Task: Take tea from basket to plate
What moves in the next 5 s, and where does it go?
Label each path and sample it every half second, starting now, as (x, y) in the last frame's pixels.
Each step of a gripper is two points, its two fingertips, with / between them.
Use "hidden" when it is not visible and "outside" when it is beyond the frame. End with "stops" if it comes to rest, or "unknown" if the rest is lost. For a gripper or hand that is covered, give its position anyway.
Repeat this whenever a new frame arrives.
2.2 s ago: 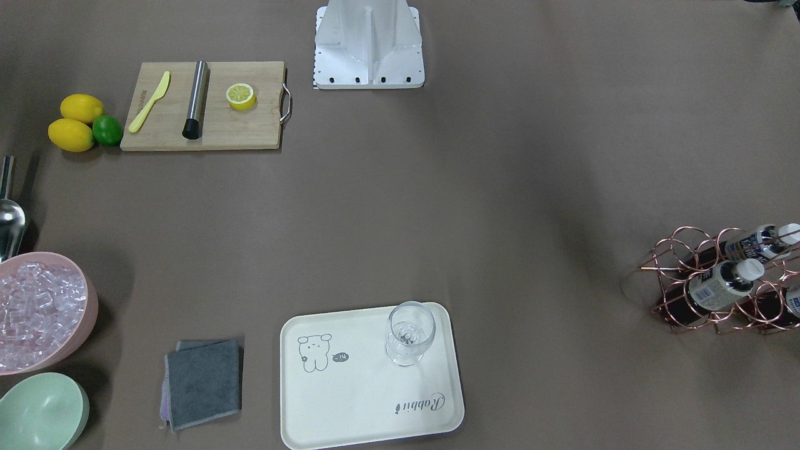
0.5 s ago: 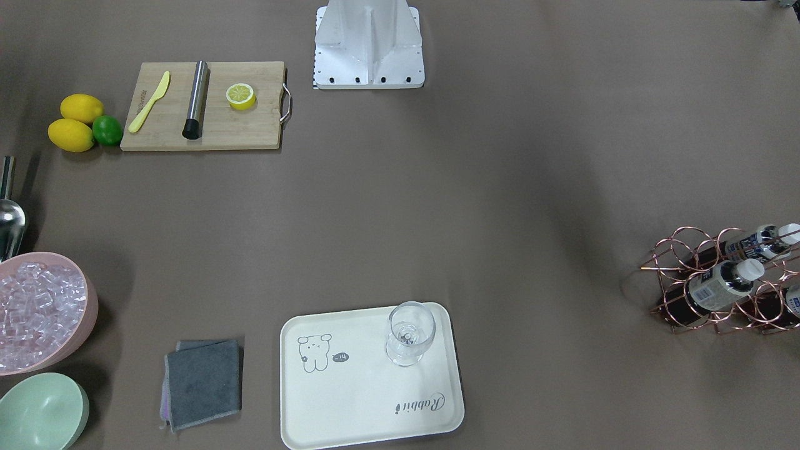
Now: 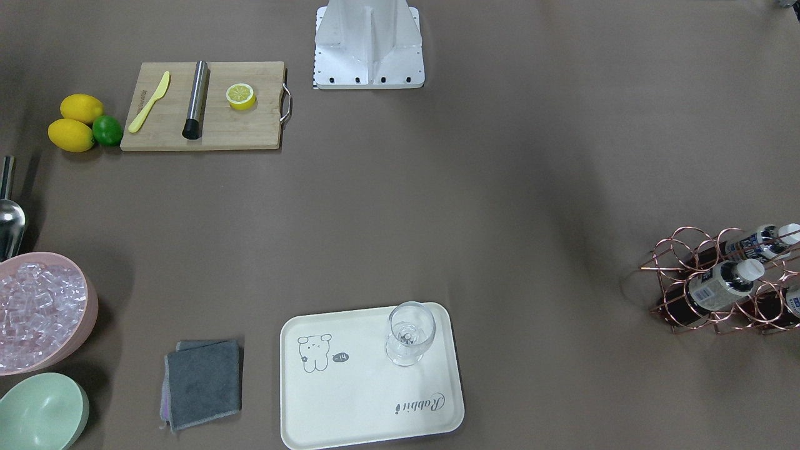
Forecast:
copper wire basket: (730, 278) (730, 275) (730, 273) (736, 267) (730, 255) (711, 253) (667, 246) (609, 232) (542, 217) (475, 202) (439, 183)
tea bottle with pale label: (710, 291) (710, 289) (710, 287) (727, 291) (721, 282) (698, 280) (645, 271) (573, 253) (506, 239) (439, 225) (402, 207)
tea bottle with blue label: (740, 251) (739, 248) (739, 245) (750, 238) (748, 228) (728, 224) (682, 216) (620, 203) (552, 187) (483, 171) (445, 154)
tea bottle with blue label: (792, 304) (792, 300) (792, 296) (796, 294) (795, 281) (784, 275) (739, 269) (674, 258) (606, 239) (538, 219) (500, 198)
robot's left gripper: outside outside outside outside outside outside (763, 196)/(755, 183) (686, 180)/(680, 167) (604, 161)/(598, 149) (518, 138)/(513, 126) (468, 119)/(463, 107)
robot's right gripper: outside outside outside outside outside outside outside outside outside outside (40, 162)/outside

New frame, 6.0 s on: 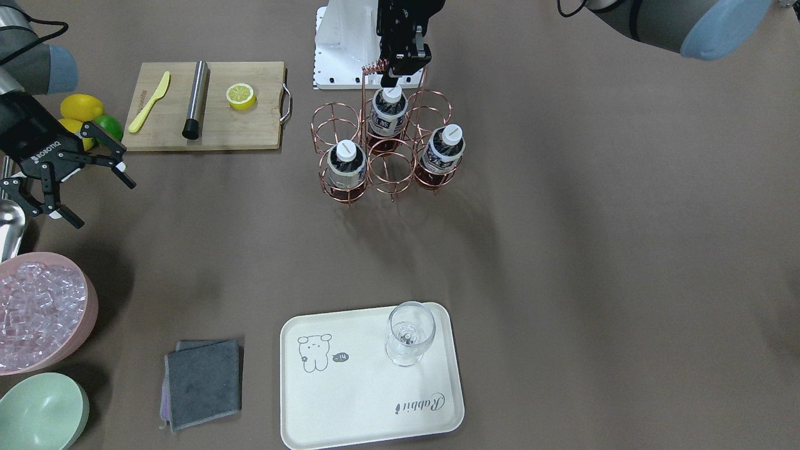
copper wire basket: (384, 144) (354, 149) (361, 138) (355, 144) stops
tea bottle with pale label: (346, 170) (312, 171) (316, 163) (310, 164) stops
tea bottle with blue label: (388, 120) (356, 126) (362, 117) (357, 121) stops
tea bottle with blue label: (441, 155) (407, 168) (411, 156) (405, 162) stops
robot's left gripper: (385, 90)/(380, 80) (357, 85)/(354, 75) stops
robot's right gripper: (132, 190)/(82, 226) (166, 201)/(118, 237) (188, 209)/(139, 248) (231, 192)/(183, 238) (273, 161)/(231, 209) (302, 136)/(265, 180) (308, 126)/(271, 169) (317, 124)/(281, 165) (323, 123)/(288, 163) (325, 128)/(289, 166) (324, 131)/(289, 169)

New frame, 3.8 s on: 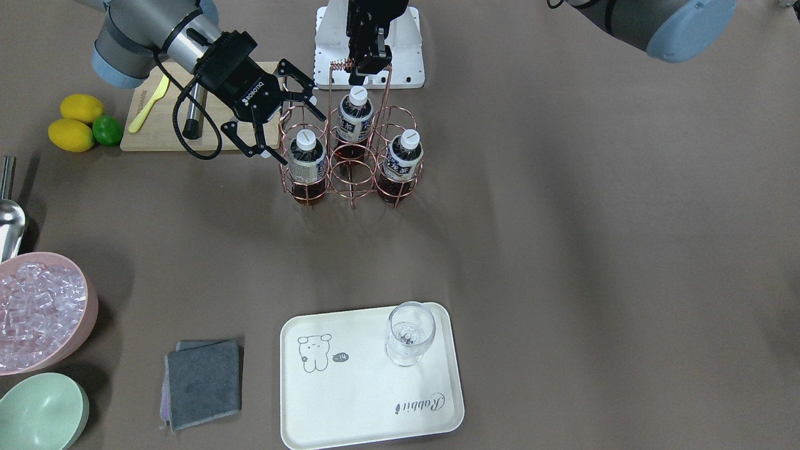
tea bottle with pale label: (306, 165) (306, 165) (306, 165) (306, 165) (306, 165) (306, 166) (306, 166) (308, 159) (311, 149) (304, 143) (295, 138)
robot's right gripper: (323, 122)/(288, 163) (324, 125)/(288, 165) (324, 130)/(289, 168) (323, 133)/(289, 169) (320, 139)/(291, 170) (319, 140)/(289, 171) (328, 136)/(298, 166) (327, 143)/(312, 158) (330, 129)/(317, 143) (326, 112)/(313, 127) (309, 115)/(295, 130)

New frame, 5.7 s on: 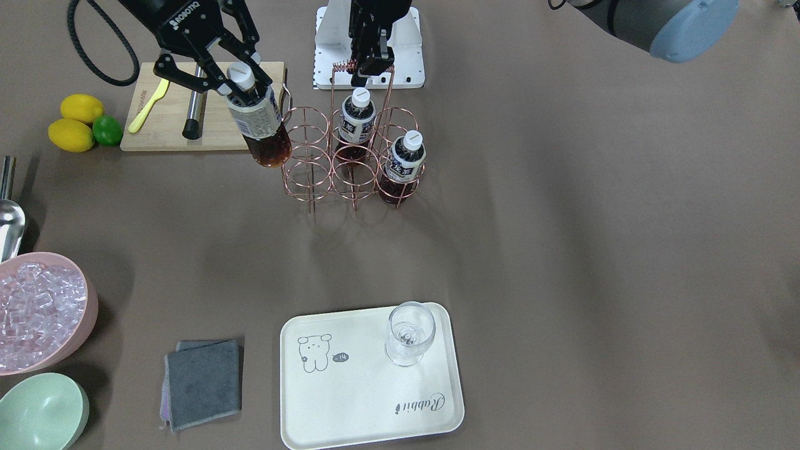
copper wire basket: (352, 149) (352, 149) (352, 149) (352, 149) (352, 151) (369, 172) (421, 197) (479, 223) (535, 223) (590, 223) (646, 222)
tea bottle with pale label: (259, 119) (217, 172) (240, 266) (265, 326) (293, 352) (311, 362) (318, 361) (324, 359) stops
tea bottle with blue label: (356, 125) (356, 126) (356, 126) (356, 126) (357, 127) (376, 148) (427, 170) (484, 193) (538, 193) (593, 193) (647, 193)
tea bottle with blue label: (402, 166) (402, 166) (402, 166) (402, 166) (405, 168) (428, 191) (485, 212) (548, 233) (604, 231) (659, 229) (714, 226)
robot's left gripper: (355, 89)/(353, 79) (357, 92)/(354, 81) (357, 94)/(354, 83) (357, 95)/(354, 85) (363, 99)/(359, 89) (387, 105)/(383, 94) (442, 124)/(438, 112) (525, 151)/(518, 139) (622, 167)/(614, 154) (698, 171)/(688, 159) (737, 171)/(726, 159)
robot's right gripper: (269, 87)/(252, 104) (219, 138)/(197, 156) (242, 238)/(217, 258) (269, 327)/(244, 348) (297, 343)/(274, 361) (323, 356)/(300, 373) (332, 360)/(310, 377) (339, 354)/(318, 369) (336, 354)/(316, 369) (335, 353)/(315, 367) (341, 346)/(313, 367)

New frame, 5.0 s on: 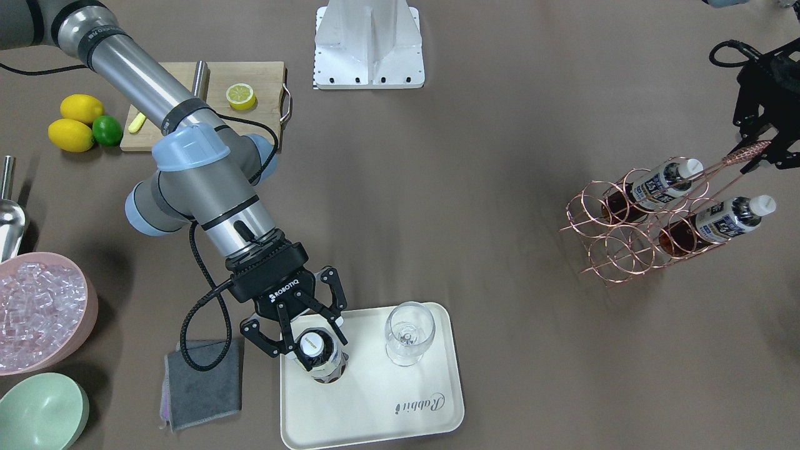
copper wire basket: (648, 222) (670, 240) (692, 257) (707, 268) stops
tea bottle with blue label: (649, 193) (671, 211) (694, 230) (709, 243) stops
tea bottle with blue label: (715, 226) (735, 252) (756, 277) (769, 293) (766, 288) stops
robot's left gripper: (737, 171)/(727, 160) (770, 188)/(759, 176) (798, 213)/(788, 201) outside outside/(795, 213) (795, 225)/(787, 213) outside/(778, 201) outside/(772, 183) outside outside outside
robot's right gripper: (342, 346)/(313, 367) (354, 326)/(300, 365) (336, 312)/(274, 357) (215, 248)/(145, 281) (80, 244)/(8, 254) (23, 214)/outside outside outside outside outside outside

